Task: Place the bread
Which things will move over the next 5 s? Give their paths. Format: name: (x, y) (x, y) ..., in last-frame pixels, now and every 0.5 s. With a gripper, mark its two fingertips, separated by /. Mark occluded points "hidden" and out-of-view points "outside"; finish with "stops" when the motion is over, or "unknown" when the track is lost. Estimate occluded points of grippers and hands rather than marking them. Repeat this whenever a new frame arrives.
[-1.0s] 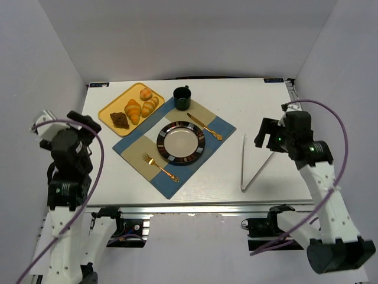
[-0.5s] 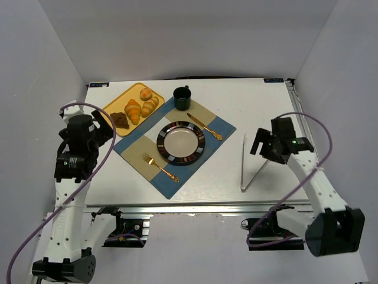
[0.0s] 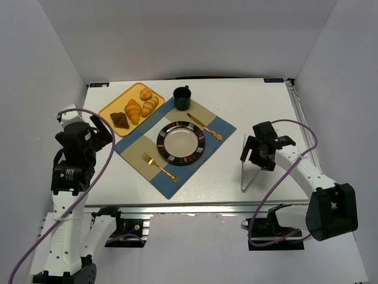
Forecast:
metal tongs: (253, 163) (253, 163) (250, 162) (248, 149) (225, 133) (163, 126) (145, 126) (145, 127) (145, 130) (151, 125) (169, 113)
orange croissant: (133, 111) (133, 111) (133, 111) (133, 111) (133, 111) (133, 111) (133, 111) (133, 111) (132, 111) (137, 105) (150, 86)
robot's left gripper: (83, 141)/(104, 130) (82, 141)/(104, 131) (83, 141)/(105, 131) (82, 141)/(104, 132) (80, 139)/(103, 129) (62, 131)/(87, 119) (63, 132)/(89, 121) (62, 136)/(88, 125) (63, 140)/(89, 128) (61, 140)/(87, 128) (55, 133)/(80, 119)
robot's right gripper: (244, 161)/(262, 168) (242, 172)/(260, 179) (240, 168)/(257, 175) (246, 167)/(255, 170) (218, 133)/(227, 133) (148, 127)/(155, 125) (142, 132)/(149, 130) (143, 131)/(151, 129) (147, 137)/(149, 136) (145, 131)/(147, 130) (168, 120)/(171, 119)

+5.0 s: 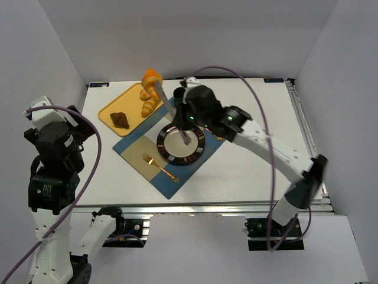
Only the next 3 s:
metal tongs: (171, 111) (195, 152) (199, 161) (201, 159) (222, 148) (253, 169) (246, 170)
orange croissant: (152, 84) (179, 133) (184, 144) stops
robot's left gripper: (55, 132)/(80, 118) (63, 127)/(87, 114) (64, 126)/(88, 114) (65, 127)/(89, 114) (67, 128)/(91, 116) (69, 126)/(94, 114) (70, 125)/(94, 115)
robot's right gripper: (173, 123)/(176, 122) (202, 168)/(205, 167) (198, 168)/(204, 167) (199, 165)/(208, 163) (216, 154)/(225, 154) (251, 175)/(258, 178) (233, 171)/(251, 179)

